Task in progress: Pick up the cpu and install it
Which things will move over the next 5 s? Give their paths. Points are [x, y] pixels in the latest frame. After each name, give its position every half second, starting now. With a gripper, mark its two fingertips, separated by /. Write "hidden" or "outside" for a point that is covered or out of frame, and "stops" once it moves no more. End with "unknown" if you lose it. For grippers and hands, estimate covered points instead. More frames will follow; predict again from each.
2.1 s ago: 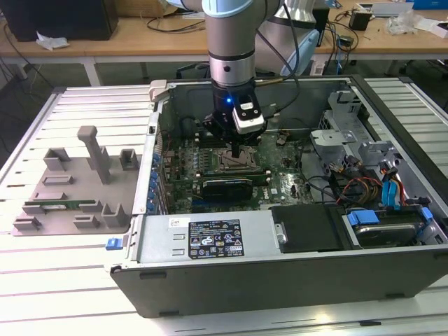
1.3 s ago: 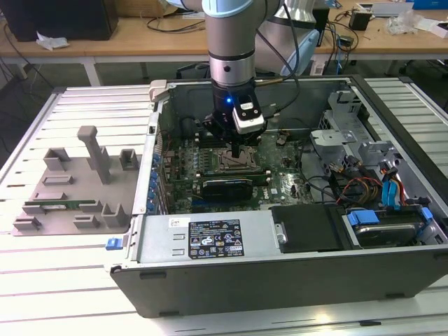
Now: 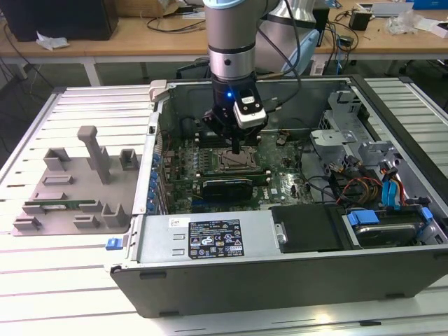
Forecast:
gripper: [237, 153]/[237, 153] [238, 152]/[238, 151] [240, 152]/[240, 152] [241, 154]/[240, 154] [241, 155]/[241, 155] [241, 157]/[241, 157] [242, 161]/[241, 161] [239, 163]/[238, 163] [238, 163]/[238, 163] [237, 164]/[237, 164] [235, 165]/[235, 165]

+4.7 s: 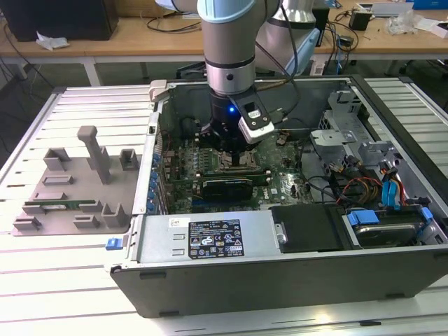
gripper: [237, 164]/[236, 164] [234, 166]/[234, 166] [232, 167]/[232, 167] [231, 168]/[230, 168] [229, 169]/[228, 169] [226, 169]/[225, 169] [224, 170]/[224, 170] [224, 169]/[224, 169] [224, 169]/[223, 169] [222, 170]/[222, 170] [220, 170]/[220, 170]

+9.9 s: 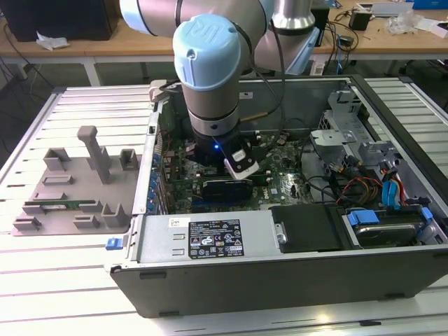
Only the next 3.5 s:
gripper: [223, 170]/[222, 170] [220, 170]/[220, 170] [220, 169]/[220, 169] [220, 169]/[219, 169] [220, 166]/[220, 166] [221, 168]/[221, 168] [228, 162]/[227, 162] [232, 158]/[231, 158]

